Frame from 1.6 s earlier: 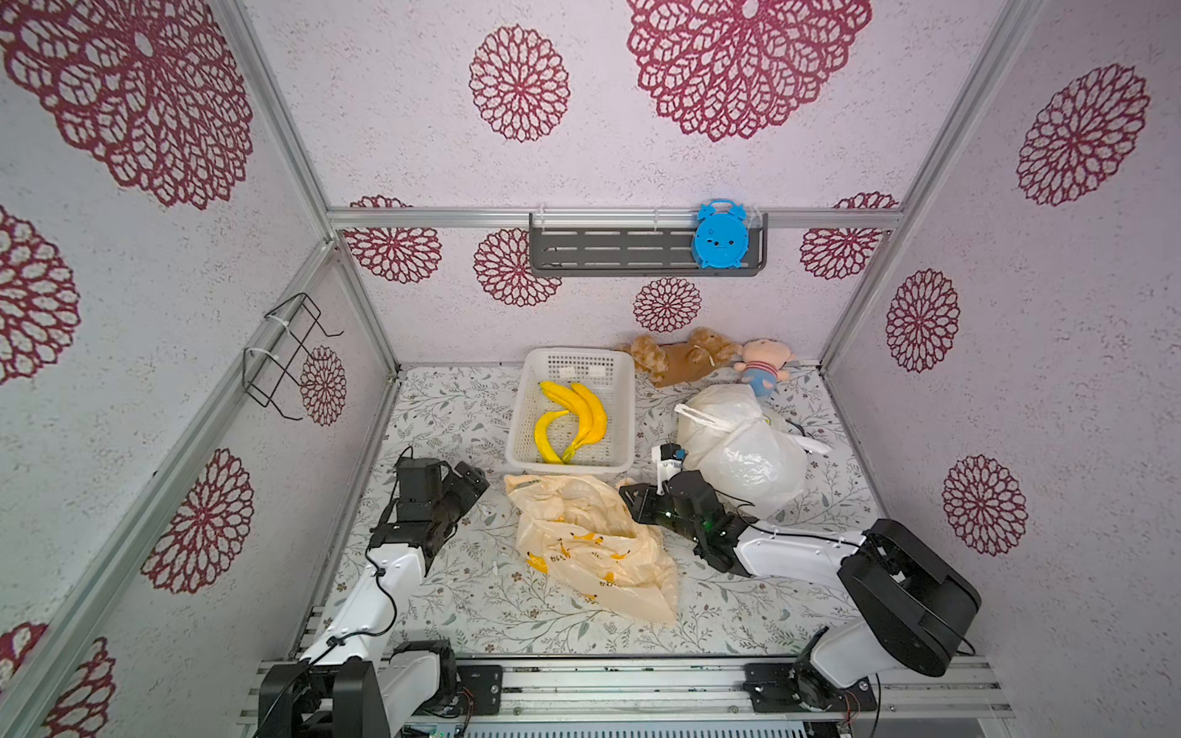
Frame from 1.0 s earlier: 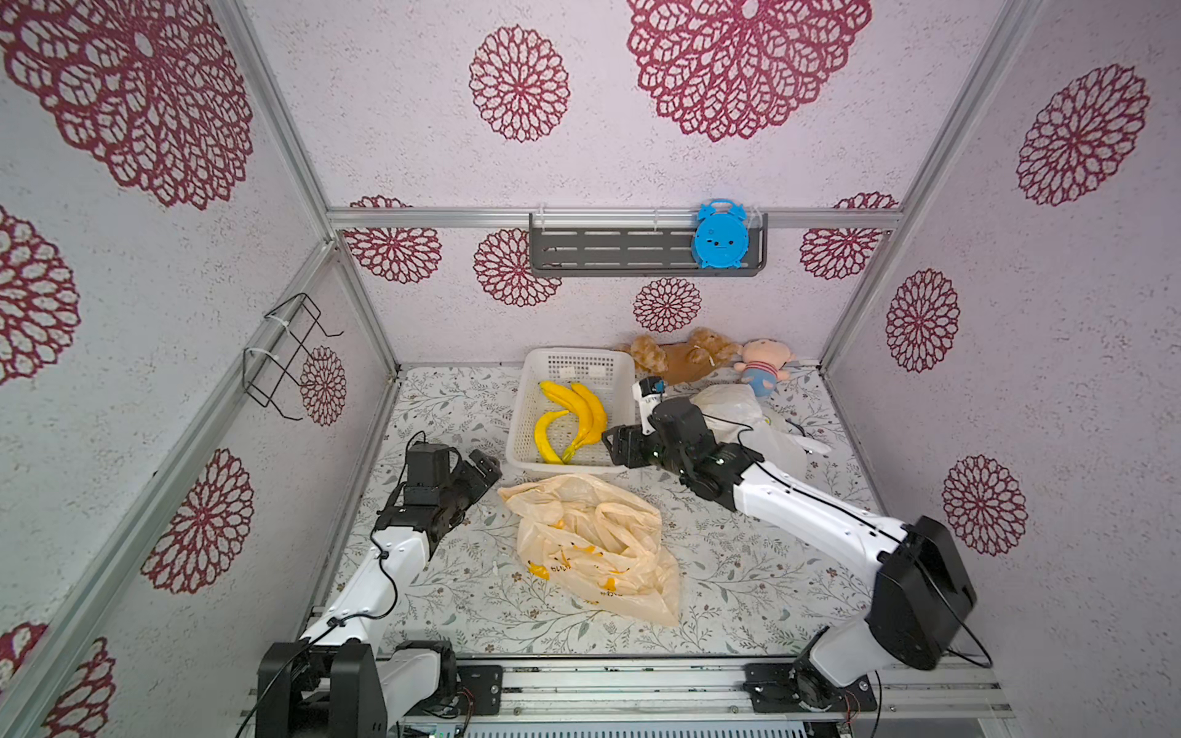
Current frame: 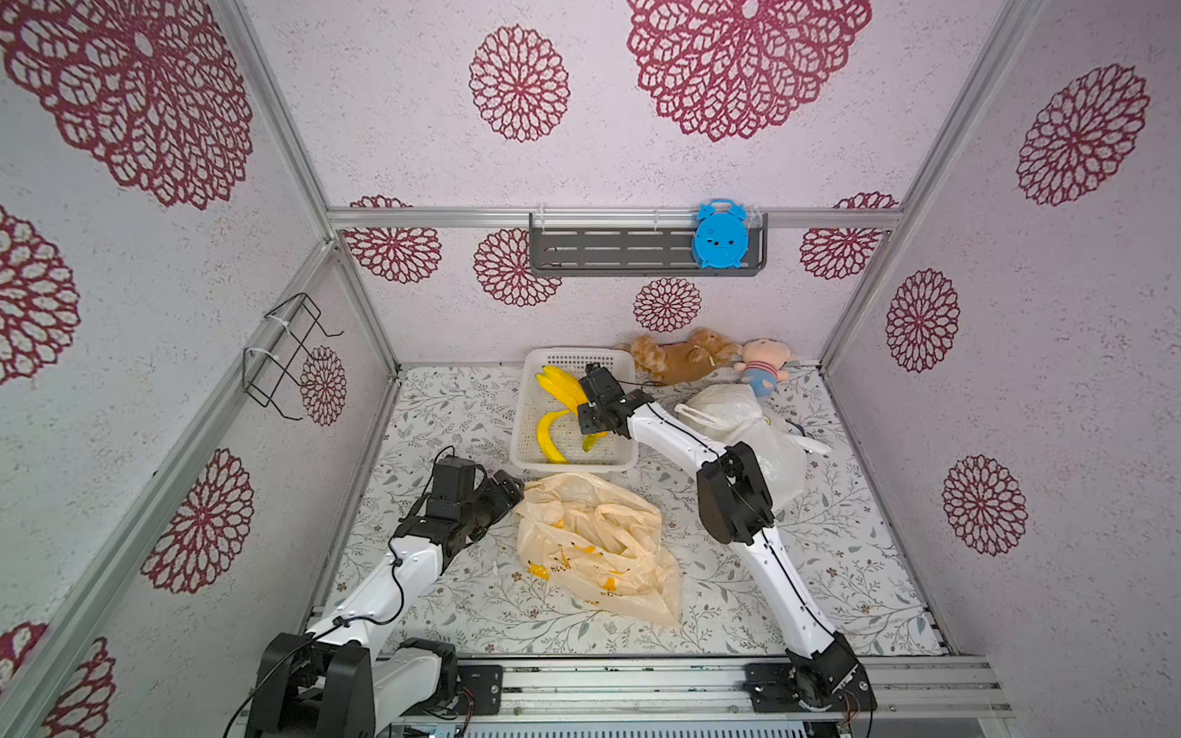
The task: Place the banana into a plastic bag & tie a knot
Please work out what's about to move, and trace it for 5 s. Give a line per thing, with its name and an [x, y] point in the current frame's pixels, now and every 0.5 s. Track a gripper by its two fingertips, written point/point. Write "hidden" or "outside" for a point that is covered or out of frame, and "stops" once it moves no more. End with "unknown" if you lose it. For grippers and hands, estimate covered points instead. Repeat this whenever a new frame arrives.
yellow banana bunch: [576, 400] [572, 416] [567, 432] [563, 466] [563, 468] [564, 486] [568, 502] [571, 516] stops
robot's left gripper: [496, 512]/[523, 485] [504, 500]/[519, 487] [514, 483]/[515, 482] [500, 496]/[524, 476] [517, 517]/[538, 493] [527, 478]/[528, 478] [521, 484]/[521, 483] [520, 477]/[520, 477] [519, 475]/[519, 475] [521, 489]/[522, 488] [515, 494]/[516, 494]
robot's right gripper: [587, 417]/[601, 415] [590, 423]/[603, 421] [585, 440]/[596, 437] [574, 489]/[584, 486] [580, 487]/[590, 484] [577, 497]/[587, 493] [572, 529]/[581, 522] [590, 535]/[599, 527] [603, 528]/[612, 519] [597, 502]/[621, 484] [584, 429]/[611, 423]

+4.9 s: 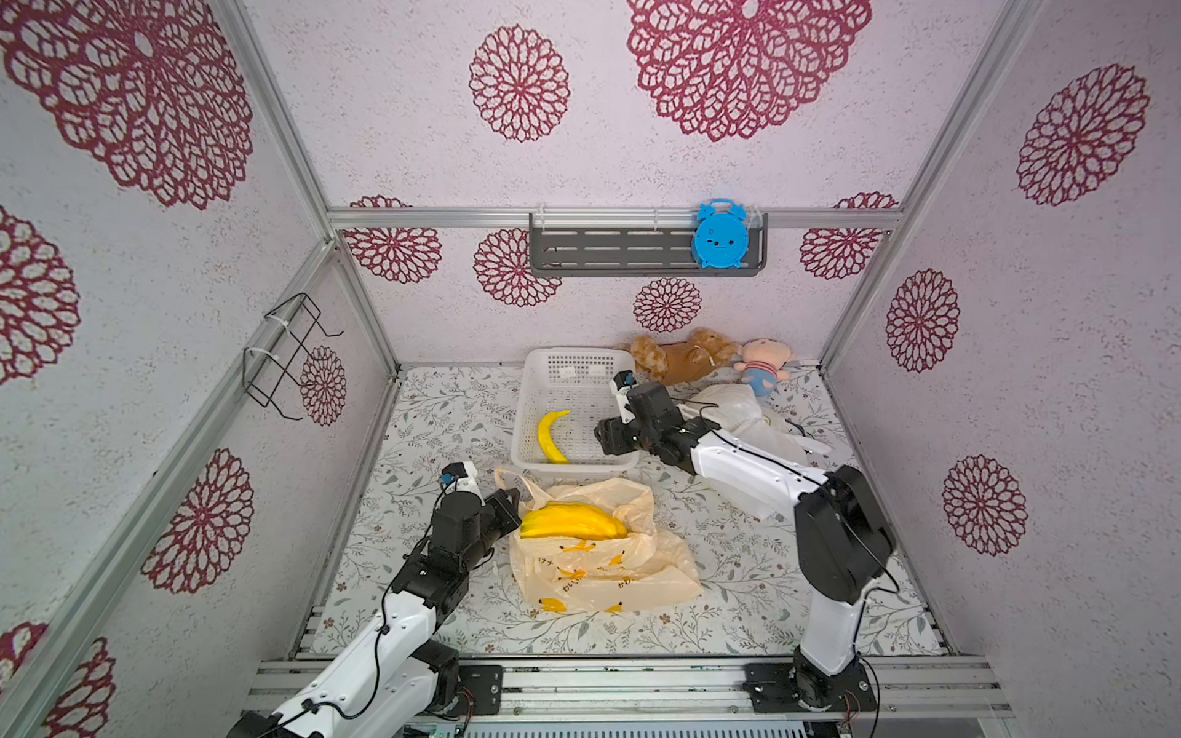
single yellow banana: [548, 437] [551, 438] [553, 439] [564, 424] [573, 417] [567, 452] [562, 487] [553, 511] [545, 527] [553, 523] [566, 519]
beige banana-print plastic bag: [598, 544] [599, 544] [600, 544] [600, 544] [598, 545] [591, 546] [585, 548] [581, 550] [578, 552] [572, 553] [562, 550]
robot's left gripper: [517, 493]/[518, 493] [509, 494]/[510, 493] [509, 493]/[510, 492] [510, 493]/[511, 492] [510, 494]/[511, 493] [511, 474]/[512, 474] [513, 474]/[514, 473] [517, 475]/[518, 474] [520, 472]/[521, 472] [522, 468]/[523, 467] [530, 456]/[531, 456]
robot's right gripper: [594, 433]/[622, 426] [551, 441]/[577, 433] [543, 451]/[568, 439] [556, 447]/[564, 443] [562, 412]/[570, 409] [561, 469]/[567, 463] [567, 522]/[571, 514] [562, 547]/[565, 537] [558, 561]/[561, 549] [569, 554]/[573, 542] [558, 572]/[560, 559]

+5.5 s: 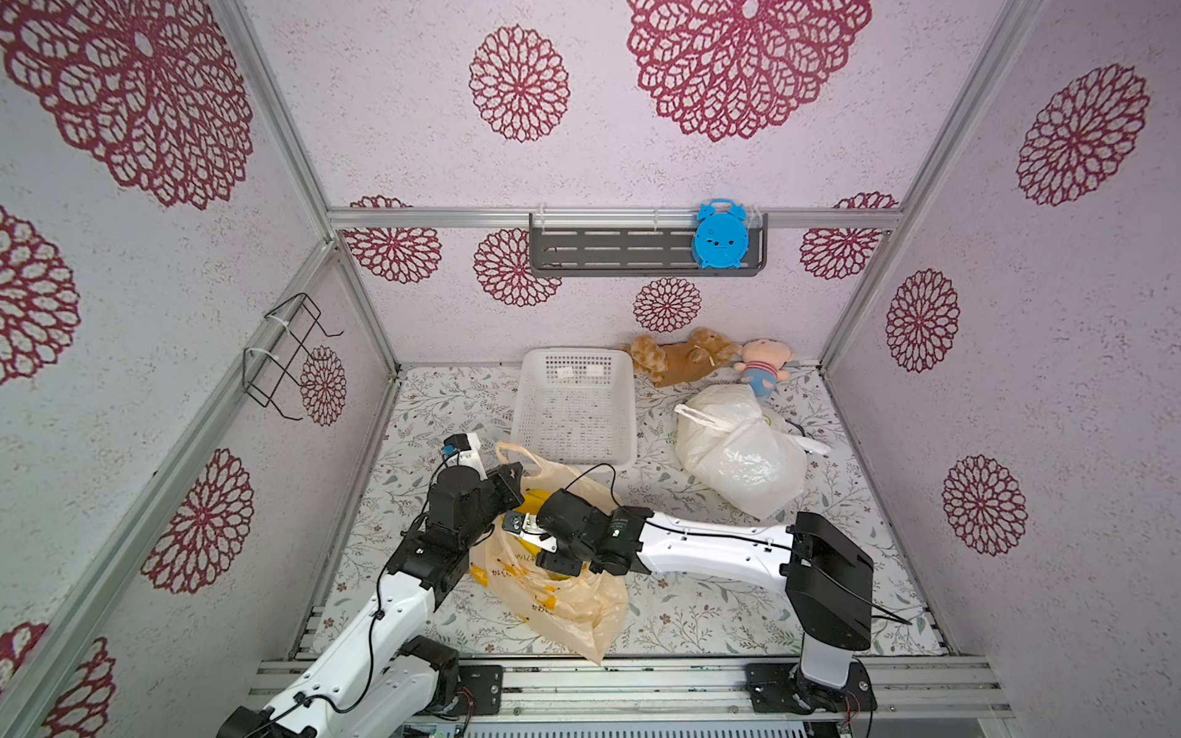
yellow banana bunch: [544, 533] [543, 537] [543, 537] [545, 536] [555, 530] [566, 523] stops
beige banana-print plastic bag: [557, 552] [557, 553] [557, 553] [559, 552] [570, 545] [581, 538] stops
robot's right gripper: [541, 554]/[550, 523] [589, 509]/[605, 491] [590, 540]/[604, 524] [598, 521]/[599, 520] [622, 454]/[623, 453] [624, 475]/[641, 463] [583, 492]/[599, 473] [590, 523]/[600, 508] [605, 514]/[606, 511] [616, 470]/[617, 470] [598, 527]/[615, 509]

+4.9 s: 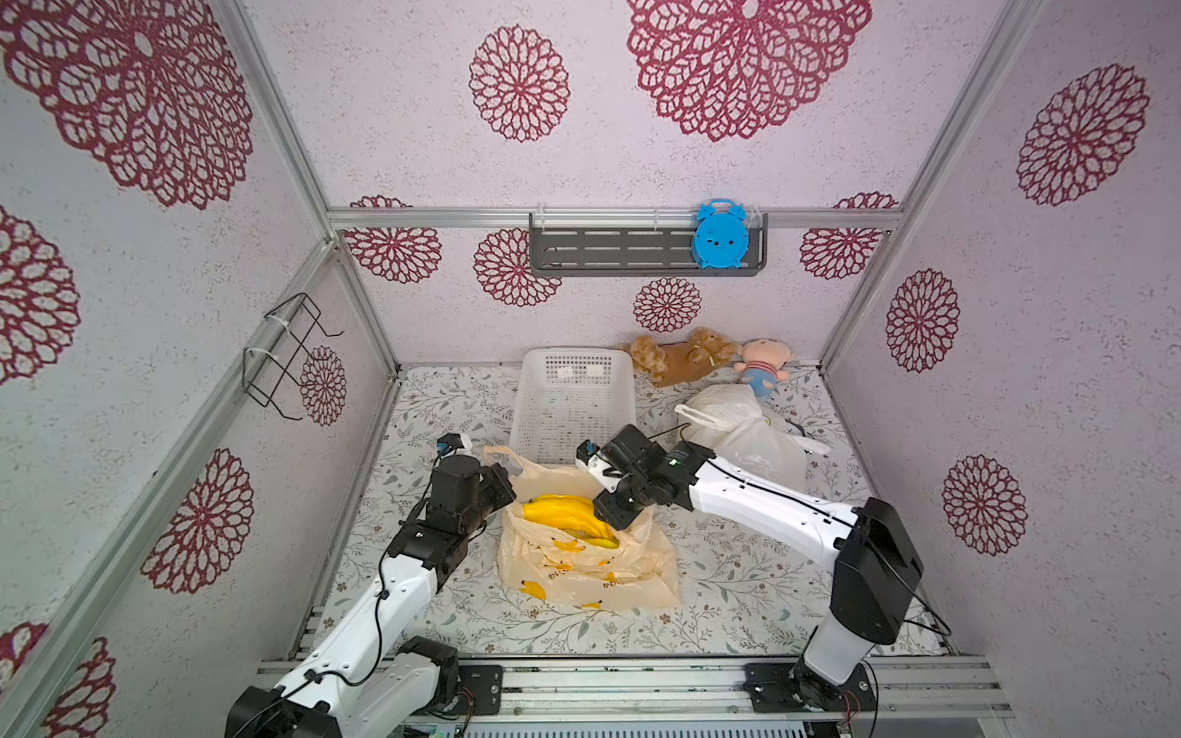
robot's left gripper: [503, 473]/[505, 472] [504, 477]/[505, 476] [492, 479]/[507, 471] [493, 461]/[532, 448] [563, 440]/[593, 449] [588, 423]/[610, 450] [616, 437]/[628, 462] [624, 445]/[633, 462] [630, 456]/[630, 457] [626, 446]/[627, 447] [623, 448]/[624, 449]
robot's right gripper: [598, 516]/[613, 500] [613, 525]/[617, 522] [616, 490]/[617, 490] [623, 485]/[624, 484] [624, 480]/[624, 479] [632, 482]/[633, 481] [637, 480]/[638, 480] [638, 479]/[639, 478] [638, 478]/[639, 478] [640, 467]/[670, 444] [625, 469]/[646, 441]

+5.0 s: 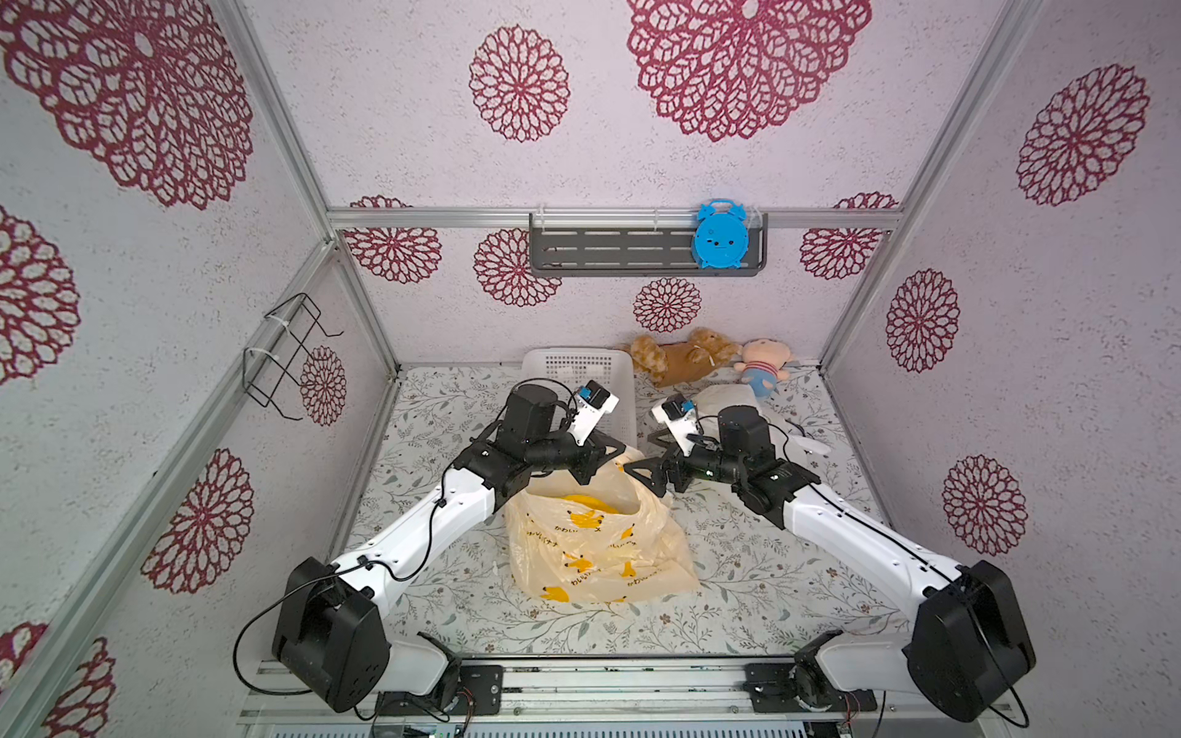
beige banana-print plastic bag: [596, 530] [596, 530] [596, 530] [596, 530] [596, 530] [596, 530] [596, 530] [596, 530] [593, 527] [580, 516] [577, 500]
robot's left gripper: [624, 448]/[624, 449] [622, 442]/[623, 443] [622, 441]/[623, 442] [607, 424]/[631, 443] [491, 451]/[541, 449] [434, 505]/[464, 477] [457, 465]/[475, 451] [467, 469]/[484, 456] [479, 463]/[481, 461] [459, 420]/[459, 420] [447, 402]/[448, 401]
robot's right gripper: [625, 467]/[648, 439] [616, 480]/[629, 457] [618, 470]/[634, 443] [620, 458]/[621, 458] [629, 450]/[629, 449] [628, 454]/[628, 453] [628, 457]/[629, 457] [627, 457]/[628, 457] [626, 457]/[627, 456] [629, 445]/[629, 445] [647, 414]/[647, 414]

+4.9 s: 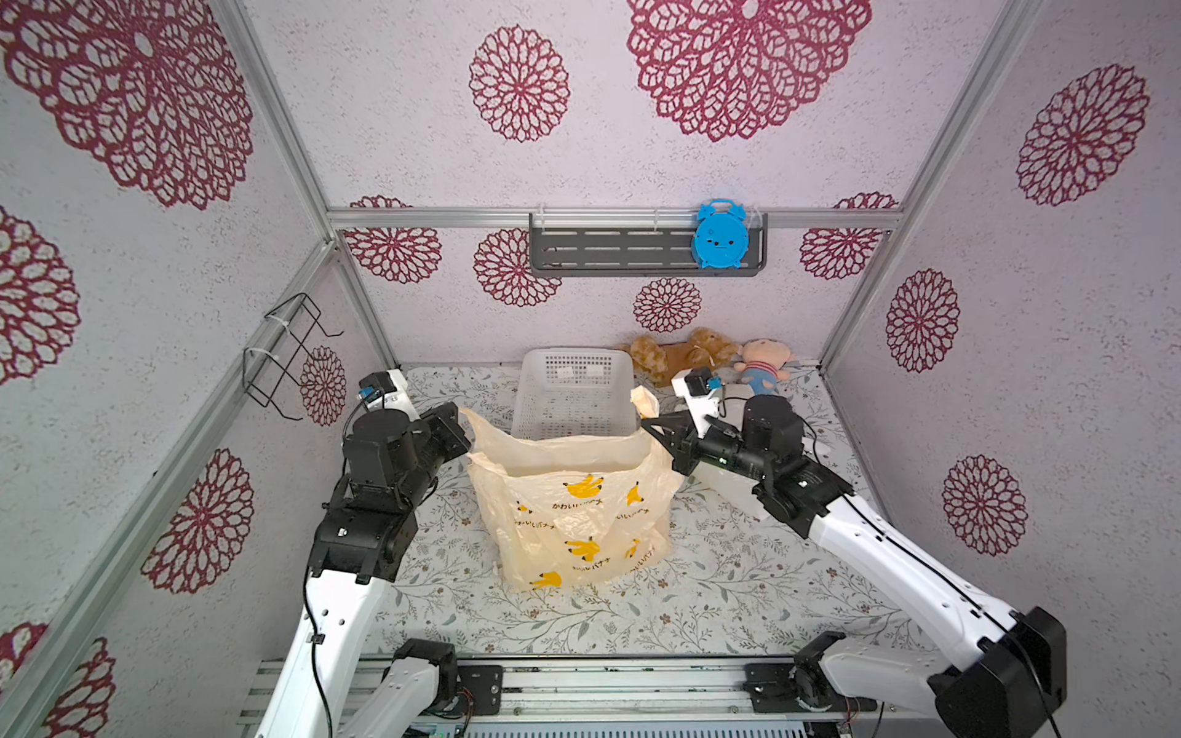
beige banana-print plastic bag: [574, 504] [596, 478] [598, 480] [600, 482] [602, 483] [602, 483] [602, 483] [602, 480] [603, 478] [626, 505] [629, 514]
robot's left gripper: [451, 407]/[453, 406] [471, 382]/[472, 382] [497, 372]/[499, 372] [465, 389]/[518, 389] [458, 413]/[504, 418] [498, 416]/[530, 438] [506, 400]/[533, 426] [521, 391]/[531, 400] [551, 376]/[553, 376] [569, 453]/[571, 454] [568, 457]/[583, 473]
robot's right gripper: [642, 422]/[643, 421] [660, 401]/[661, 401] [680, 399]/[680, 399] [671, 404]/[671, 404] [667, 402]/[668, 402] [664, 405]/[664, 404] [660, 404]/[660, 404] [657, 401]/[657, 401] [660, 391]/[661, 391] [670, 422]/[671, 422] [682, 443]/[682, 442]

